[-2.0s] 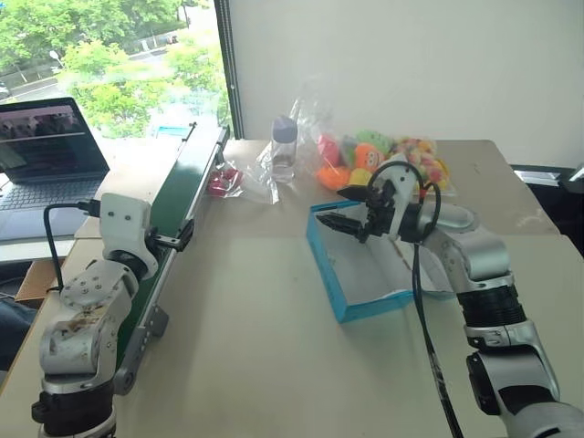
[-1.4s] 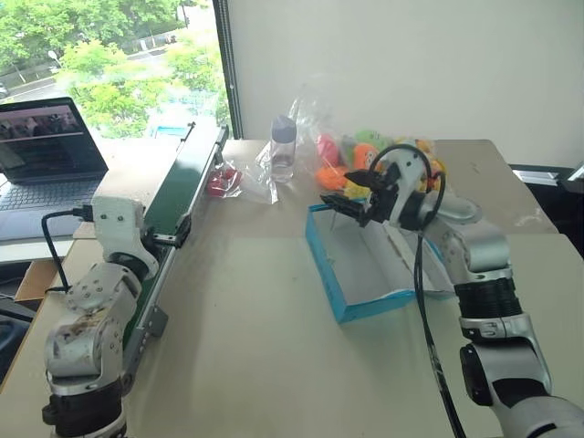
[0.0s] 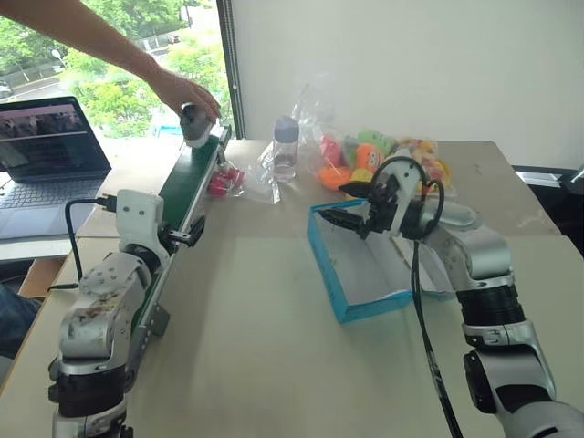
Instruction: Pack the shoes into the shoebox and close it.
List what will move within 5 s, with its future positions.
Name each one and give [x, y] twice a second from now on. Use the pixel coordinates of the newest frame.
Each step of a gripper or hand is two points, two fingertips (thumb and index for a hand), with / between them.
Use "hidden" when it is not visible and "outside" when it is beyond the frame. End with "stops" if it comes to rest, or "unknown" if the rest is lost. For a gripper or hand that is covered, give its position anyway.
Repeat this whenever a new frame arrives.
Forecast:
gray shoe with white sole: [196, 125] [193, 150] [182, 174] [164, 205] [159, 224] [258, 131] [280, 141] [302, 151] [337, 167] [368, 216] [372, 258]
left gripper: [157, 209]/[203, 215] [162, 200]/[208, 204] [115, 234]/[161, 236] [124, 235]/[170, 238] [139, 243]/[170, 246] [228, 160]/[264, 167] [251, 175]/[288, 184] [273, 189]/[313, 200] [285, 209]/[320, 226] [289, 222]/[319, 247] [287, 220]/[317, 246]
right gripper: [318, 212]/[339, 187] [311, 209]/[332, 185] [304, 221]/[322, 195] [306, 222]/[324, 196] [309, 218]/[329, 193] [302, 166]/[308, 164] [312, 155]/[318, 153] [321, 144]/[328, 141] [349, 152]/[355, 148] [372, 197]/[375, 191] [363, 237]/[366, 220]

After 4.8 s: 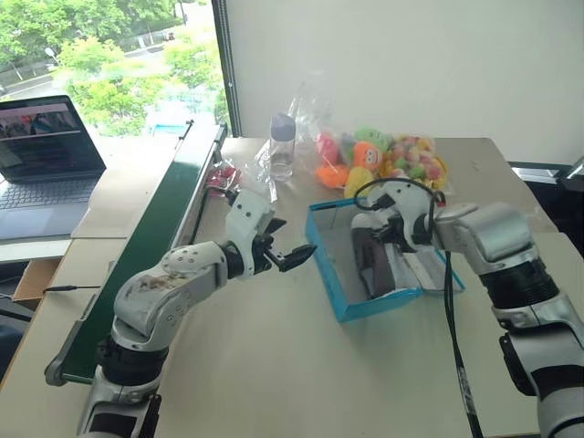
gray shoe with white sole: hidden hidden [59, 93] [164, 127] [180, 156] [165, 186] [146, 220] [148, 227] [225, 177] [281, 169] [296, 153]
left gripper: [287, 221]/[317, 246] [287, 220]/[317, 246] [253, 201]/[286, 221] [178, 196]/[219, 205] [134, 218]/[178, 221] [114, 215]/[158, 218] [116, 220]/[154, 224] [128, 228]/[142, 232] [206, 185]/[215, 190] [262, 178]/[271, 183] [276, 161]/[285, 168]
right gripper: [372, 236]/[374, 228] [349, 237]/[354, 209] [306, 162]/[333, 145] [293, 195]/[317, 173] [287, 228]/[305, 203] [287, 236]/[304, 210] [287, 238]/[305, 212] [290, 238]/[307, 210] [292, 204]/[316, 190] [297, 164]/[308, 160] [301, 155]/[309, 153]
human hand: outside outside [71, 67]/[87, 67] [115, 75]/[145, 70] outside outside outside outside outside outside outside

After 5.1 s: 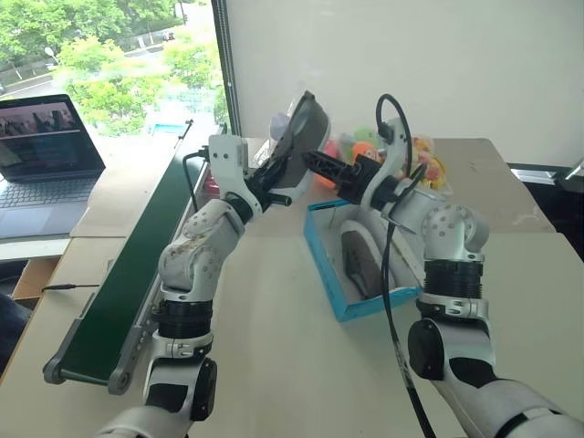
gray shoe with white sole: [297, 149] [302, 152] [335, 153] [359, 206] [354, 245] [353, 259] stops
blue shoebox with hinged lid: [376, 257] [376, 257] [376, 257] [376, 257] [376, 257] [376, 257] [376, 257] [376, 257] [376, 257] [382, 253] [390, 248]
left gripper: [277, 157]/[287, 163] [279, 162]/[294, 169] [290, 189]/[311, 199] [284, 214]/[306, 227] [284, 220]/[305, 235] [290, 224]/[310, 242] [302, 227]/[321, 248] [319, 225]/[332, 251] [315, 198]/[327, 237] [304, 185]/[317, 227] [292, 178]/[307, 220]
right gripper: [301, 155]/[309, 152] [308, 152]/[317, 148] [345, 146]/[351, 142] [365, 193]/[370, 188] [358, 231]/[362, 225] [356, 237]/[366, 226] [356, 223]/[374, 205] [424, 265]/[434, 258] [437, 308]/[445, 307] [444, 295]/[452, 294] [453, 269]/[461, 266]

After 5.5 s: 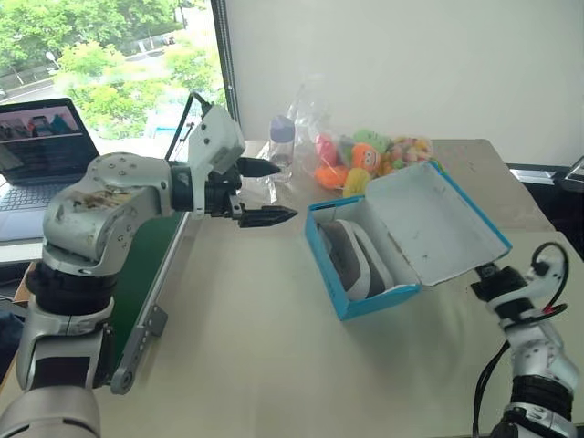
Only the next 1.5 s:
blue shoebox with hinged lid: [398, 243] [372, 253] [364, 257] [363, 258]
right gripper: [463, 243]/[471, 239] [405, 241]/[413, 239] [354, 245]/[362, 242] [345, 243]/[352, 240]

